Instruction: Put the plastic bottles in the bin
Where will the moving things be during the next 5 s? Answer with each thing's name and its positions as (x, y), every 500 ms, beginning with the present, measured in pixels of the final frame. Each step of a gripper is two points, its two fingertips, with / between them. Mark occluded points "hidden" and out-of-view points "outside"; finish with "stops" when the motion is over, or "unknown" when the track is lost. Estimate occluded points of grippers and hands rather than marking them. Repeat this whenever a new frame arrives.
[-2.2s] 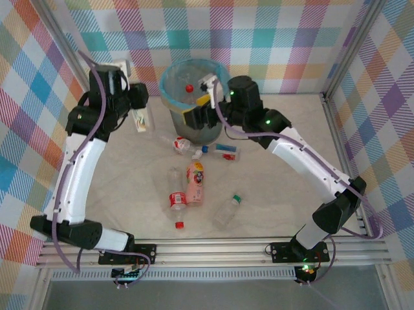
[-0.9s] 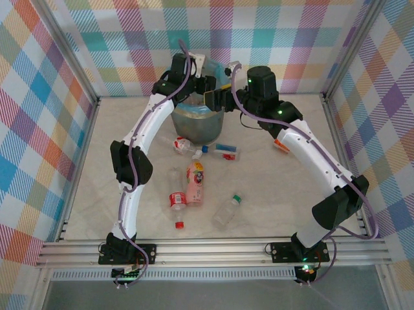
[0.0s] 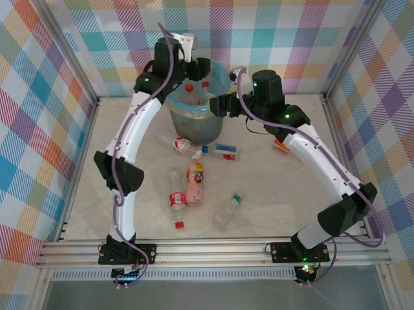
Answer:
clear bottle with green cap: (226, 212) (226, 212) (226, 212) (226, 212) (228, 211) (230, 204) (230, 169) (213, 106) (198, 77) (202, 89) (202, 90)
robot's left gripper: (193, 60)/(208, 62) (202, 91)/(217, 100) (223, 158)/(234, 170) (217, 183)/(227, 195) (210, 178)/(221, 190) (207, 175)/(219, 187) (199, 131)/(214, 140) (158, 85)/(177, 86) (156, 88)/(174, 88) (159, 93)/(177, 94) (161, 95)/(178, 96)
robot's right gripper: (211, 101)/(226, 95) (254, 123)/(269, 127) (248, 160)/(260, 168) (236, 189)/(248, 198) (232, 191)/(243, 200) (235, 192)/(241, 198) (239, 149)/(246, 152) (222, 69)/(230, 69) (197, 60)/(206, 56) (198, 78)/(205, 74) (196, 81)/(202, 76)

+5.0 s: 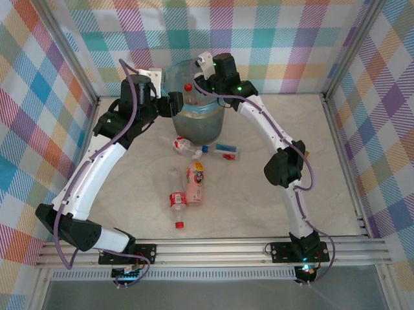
cola bottle with red label and red cap: (177, 196) (177, 196) (177, 196) (177, 196) (177, 196) (178, 196) (176, 193) (165, 168) (153, 101) (169, 97) (184, 92)
robot's left gripper: (161, 95)/(178, 96) (160, 96)/(178, 96) (152, 96)/(171, 96) (149, 130)/(167, 130) (158, 171)/(174, 168) (165, 178)/(180, 174) (166, 178)/(179, 175) (151, 156)/(163, 153) (132, 57)/(146, 54) (182, 40)/(194, 43) (189, 59)/(205, 64)
robot's right gripper: (196, 81)/(202, 76) (198, 82)/(213, 77) (195, 67)/(212, 62) (194, 107)/(207, 100) (182, 162)/(192, 153) (181, 169)/(190, 160) (181, 170)/(191, 161) (179, 163)/(190, 153) (183, 98)/(198, 85) (197, 83)/(213, 72) (196, 88)/(211, 77)

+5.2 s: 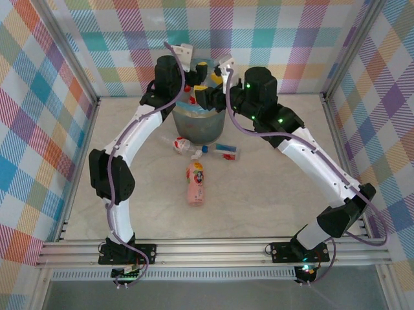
bottle with orange label: (290, 147) (290, 147) (290, 147) (290, 147) hidden (290, 147) (290, 147) (290, 147) (291, 149) (292, 150) (287, 137)
robot's left gripper: (187, 59)/(203, 63) (179, 54)/(195, 56) (173, 67)/(188, 69) (165, 86)/(179, 84) (168, 88)/(181, 86) (165, 69)/(180, 68) (201, 71)/(216, 76) (240, 106)/(252, 113) stops
robot's right gripper: (196, 87)/(211, 77) (206, 68)/(219, 65) (210, 84)/(217, 84) (198, 92)/(204, 91) (193, 96)/(199, 93) (196, 75)/(210, 70) (257, 97)/(276, 96) (270, 131)/(288, 122) (270, 149)/(285, 139) (274, 143)/(284, 137) (272, 127)/(283, 123)

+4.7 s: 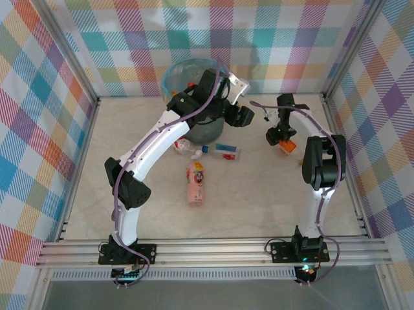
bottle with orange label: (292, 150) (283, 129) (256, 89) (212, 61) (199, 81) (200, 83) (201, 85) (198, 89) (195, 91) stops
robot's left gripper: (240, 107)/(252, 116) (235, 97)/(248, 105) (194, 63)/(211, 66) (171, 64)/(189, 66) (168, 68)/(186, 69) (168, 67)/(186, 68) (168, 69)/(186, 70) (168, 71)/(186, 71) (167, 73)/(185, 74) (165, 123)/(182, 123) (180, 168)/(197, 169)
robot's right gripper: (273, 141)/(283, 136) (270, 111)/(282, 108) (249, 67)/(260, 65) (205, 42)/(214, 37) (188, 66)/(196, 60) (194, 70)/(205, 64) (196, 71)/(211, 66) (192, 63)/(203, 57) (189, 75)/(200, 70) (213, 81)/(230, 73) (221, 119)/(238, 111)

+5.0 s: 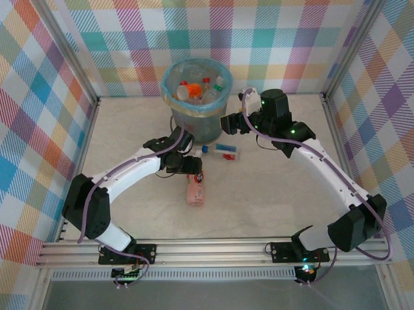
pink bottle: (195, 181) (187, 175) (179, 169) (171, 162) (184, 123) (197, 84) (202, 77) (207, 85) stops
robot's left gripper: (180, 168)/(197, 169) (187, 177)/(203, 177) (189, 176)/(202, 176) (163, 156)/(178, 156) (145, 99)/(162, 99) (187, 47)/(203, 48) (191, 66)/(211, 69) (193, 68)/(212, 70) (196, 77)/(213, 78) (171, 61)/(192, 63) (135, 129)/(158, 127)
robot's right gripper: (222, 119)/(239, 111) (223, 118)/(241, 111) (224, 120)/(241, 112) (223, 113)/(240, 106) (217, 91)/(234, 83) (215, 80)/(234, 70) (217, 80)/(236, 68) (216, 80)/(235, 69) (213, 86)/(230, 77) (224, 105)/(241, 94) (224, 151)/(235, 137)

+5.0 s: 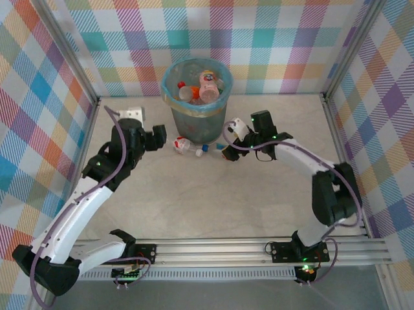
clear bottle with blue cap: (221, 152) (221, 152) (221, 152) (216, 150) (206, 150) (201, 145) (196, 135) (185, 87) (182, 68) (180, 76) (182, 78)
robot's left gripper: (135, 128)/(158, 126) (134, 163)/(154, 156) (134, 161)/(154, 153) (134, 139)/(156, 133) (164, 135)/(182, 129) (179, 132)/(191, 127) (183, 125)/(188, 122) (164, 74)/(170, 71) (168, 44)/(176, 43) (168, 54)/(176, 54) (173, 55)/(180, 55)
robot's right gripper: (224, 150)/(235, 136) (224, 158)/(232, 145) (227, 162)/(232, 153) (228, 158)/(232, 151) (215, 161)/(219, 153) (208, 160)/(212, 152) (204, 155)/(209, 146) (198, 121)/(214, 101) (204, 118)/(222, 98) (205, 121)/(222, 101) (205, 124)/(222, 104)

